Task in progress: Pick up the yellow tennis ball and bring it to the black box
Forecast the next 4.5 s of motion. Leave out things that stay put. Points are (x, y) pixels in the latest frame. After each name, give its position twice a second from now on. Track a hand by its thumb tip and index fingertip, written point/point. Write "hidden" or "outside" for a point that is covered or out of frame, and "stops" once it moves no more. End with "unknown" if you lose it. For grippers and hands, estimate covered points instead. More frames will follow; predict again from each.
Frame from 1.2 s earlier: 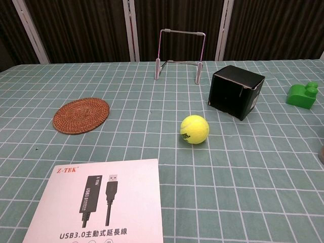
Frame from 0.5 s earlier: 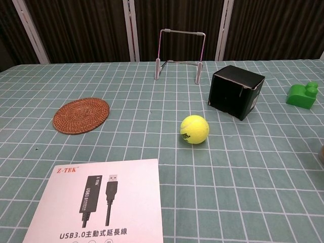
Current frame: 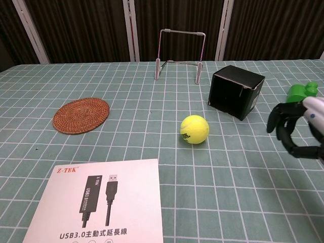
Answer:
yellow tennis ball: (194, 130) (194, 130) (194, 130) (195, 129) (195, 127) (204, 120) (219, 110) (226, 100) (231, 94) (234, 91)
robot hand: (280, 130)/(269, 132) (233, 155)/(223, 160) (200, 160)/(191, 166) (186, 153)/(176, 155) (182, 145)/(169, 140) (187, 138)/(172, 123) (200, 128)/(185, 109) (215, 121)/(200, 100) (223, 114)/(208, 94) (226, 114)/(212, 91)

